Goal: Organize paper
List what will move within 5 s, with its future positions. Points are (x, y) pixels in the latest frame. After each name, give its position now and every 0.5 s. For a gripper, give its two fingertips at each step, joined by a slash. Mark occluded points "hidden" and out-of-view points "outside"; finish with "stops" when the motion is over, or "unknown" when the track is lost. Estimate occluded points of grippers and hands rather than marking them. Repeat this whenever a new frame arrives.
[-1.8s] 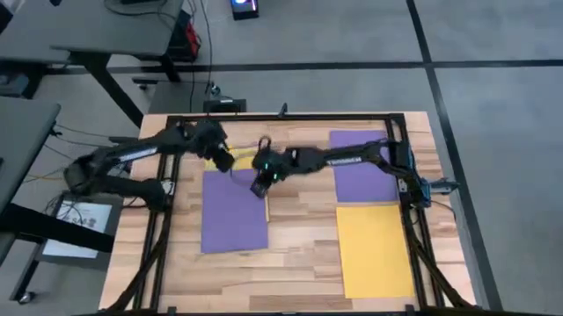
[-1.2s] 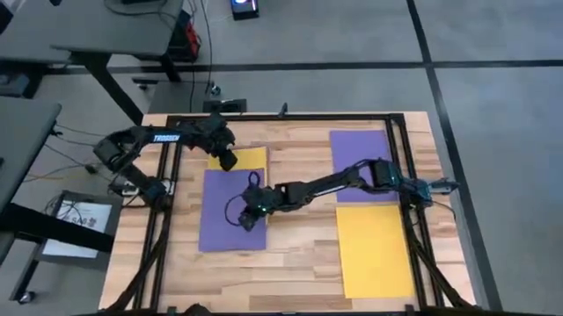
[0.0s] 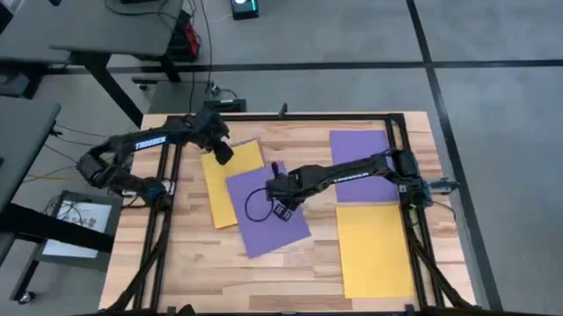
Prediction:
purple paper sheet: (267, 208) (268, 208) (270, 207) (279, 205) (279, 205) (277, 210) (275, 216) (280, 216) (301, 198) (326, 184) (352, 169)
left gripper: (229, 154)/(230, 151) (228, 177)/(228, 175) (243, 198)/(243, 195) (250, 197)/(250, 194) (248, 197)/(248, 195) stops
right gripper: (286, 216)/(280, 212) (303, 203)/(296, 200) (309, 199)/(303, 197) (306, 197)/(300, 194) (303, 184)/(298, 179) (297, 191)/(292, 187) (291, 202)/(287, 199) (293, 203)/(290, 200) (313, 184)/(309, 180) (331, 169)/(329, 165) (350, 154)/(348, 150)

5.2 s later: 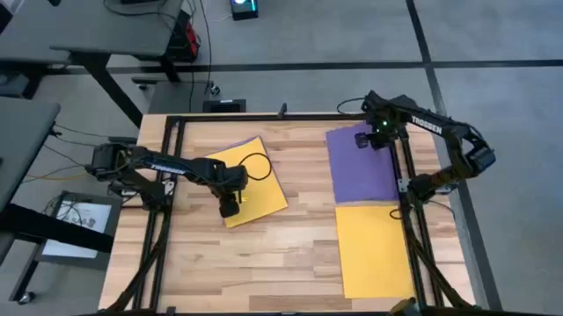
right gripper: (358, 147)/(356, 144) (358, 150)/(356, 146) (358, 152)/(356, 147) (360, 154)/(357, 148) (360, 154)/(356, 147) (361, 150)/(358, 143) (343, 160)/(338, 152) (330, 178)/(325, 170) (338, 184)/(333, 176) (338, 182)/(333, 174) (337, 177)/(332, 170)

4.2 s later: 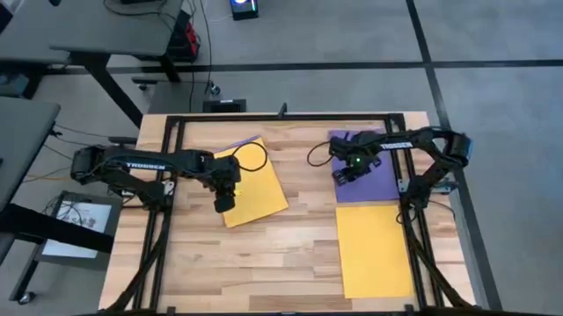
yellow paper sheet: (245, 181) (245, 181) (245, 181) (245, 181) (245, 181) (245, 181) (245, 181) (245, 181) (249, 183) (272, 196) (304, 214)
right gripper: (340, 185)/(334, 177) (337, 180)/(332, 172) (338, 176)/(333, 169) (338, 171)/(333, 164) (302, 181)/(297, 172) (284, 213)/(281, 204) (281, 209)/(278, 199) (277, 207)/(276, 200) (280, 206)/(279, 202) (299, 214)/(299, 211) (329, 234)/(329, 230)

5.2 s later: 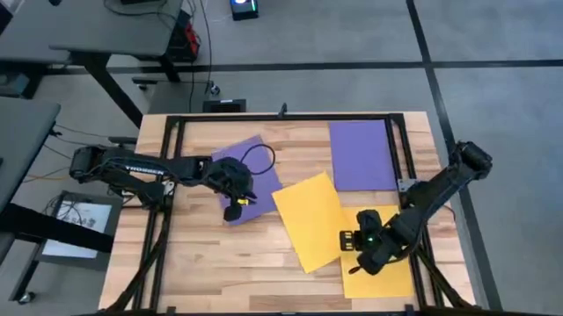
yellow paper sheet: (317, 221) (322, 227) (330, 232) (338, 237) (341, 238) (342, 239) (342, 239) (346, 239) (352, 239) (358, 239) (362, 242)
left gripper: (248, 204)/(249, 201) (274, 235)/(275, 232) (298, 248)/(299, 245) (310, 246)/(310, 244) (314, 246)/(314, 243) (305, 243)/(306, 241) (269, 226)/(270, 224) (238, 214)/(239, 211) (230, 213)/(230, 209) stops
right gripper: (341, 241)/(341, 238) (347, 250)/(346, 247) (353, 259)/(352, 256) (360, 269)/(358, 264) (371, 279)/(367, 271) (363, 278)/(359, 265) (329, 262)/(326, 233) (319, 256)/(315, 215) (326, 262)/(326, 218) (327, 266)/(334, 222) (328, 258)/(337, 216)

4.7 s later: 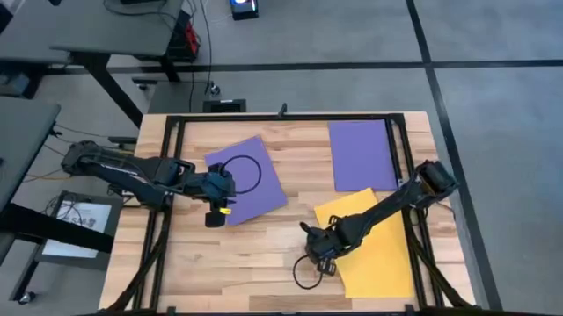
yellow paper sheet: (360, 239) (364, 244) (368, 249) (372, 255) (373, 255) (375, 255) (378, 256) stops
right gripper: (327, 268)/(336, 223) (329, 252)/(337, 211) (331, 237)/(338, 198) (333, 221)/(339, 186) (335, 243)/(335, 201) (337, 254)/(338, 210) (340, 260)/(347, 217) (347, 279)/(349, 234) (353, 297)/(351, 250) stops

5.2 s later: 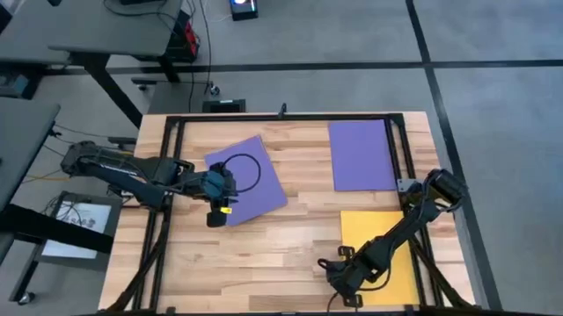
left gripper: (231, 212)/(231, 209) (231, 213)/(231, 209) (230, 214)/(230, 210) (230, 214)/(230, 211) (231, 202)/(231, 198) (234, 192)/(233, 189) (241, 193)/(240, 190) (245, 196)/(244, 194) (251, 205)/(250, 202) stops
right gripper: (354, 299)/(346, 250) (354, 300)/(346, 251) (354, 300)/(346, 251) (355, 301)/(347, 252) (325, 262)/(321, 221) (299, 223)/(297, 194) (288, 195)/(282, 185) (281, 205)/(275, 193) (278, 206)/(273, 193) (279, 202)/(275, 189) (281, 207)/(276, 194)

